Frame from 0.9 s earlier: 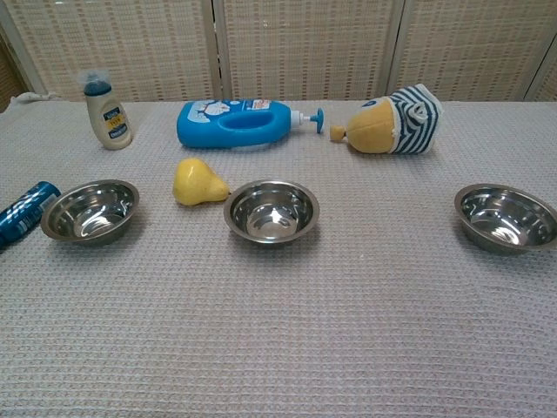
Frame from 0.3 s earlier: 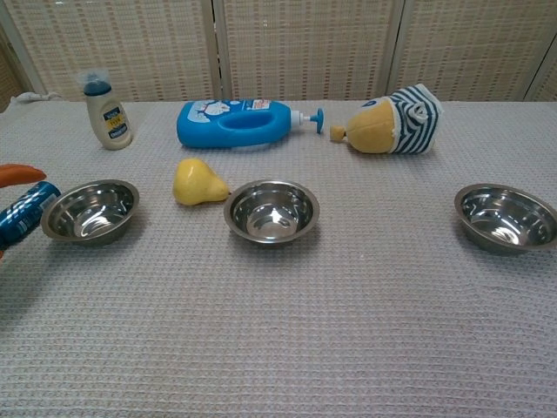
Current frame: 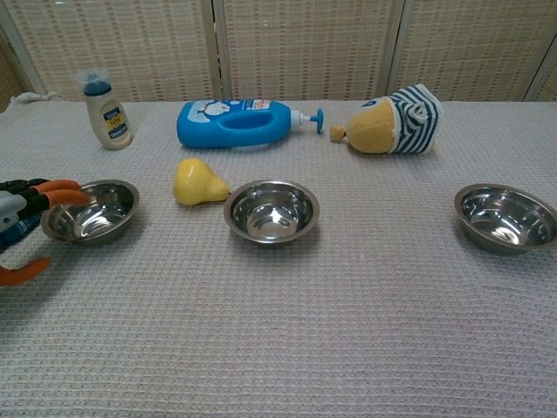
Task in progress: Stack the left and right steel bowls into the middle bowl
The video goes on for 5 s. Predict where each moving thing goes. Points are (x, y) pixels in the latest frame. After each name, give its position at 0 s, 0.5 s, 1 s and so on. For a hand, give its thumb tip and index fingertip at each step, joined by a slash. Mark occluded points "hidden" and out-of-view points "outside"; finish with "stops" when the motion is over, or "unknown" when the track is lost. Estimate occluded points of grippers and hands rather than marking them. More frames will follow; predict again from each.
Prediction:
steel bowl: (91, 212) (114, 212) (175, 172) (247, 201) (268, 211) stops
steel bowl: (507, 219) (507, 219) (507, 219) (507, 219) (507, 219) (507, 219) (507, 213) (461, 189) (320, 170) (271, 203) (267, 211)
left robot hand: (49, 260)/(89, 200) (91, 239)/(93, 229) (153, 206)/(156, 192) (223, 235)/(240, 212) (222, 242)/(257, 185) (93, 239)/(131, 163) (10, 239)/(44, 156) (0, 240)/(32, 153) outside outside outside
right robot hand: outside outside outside outside outside (538, 264)/(485, 180) (524, 256)/(502, 210) (467, 233)/(475, 223) (331, 214)/(337, 203) (290, 228)/(252, 160) (503, 204)/(468, 113)

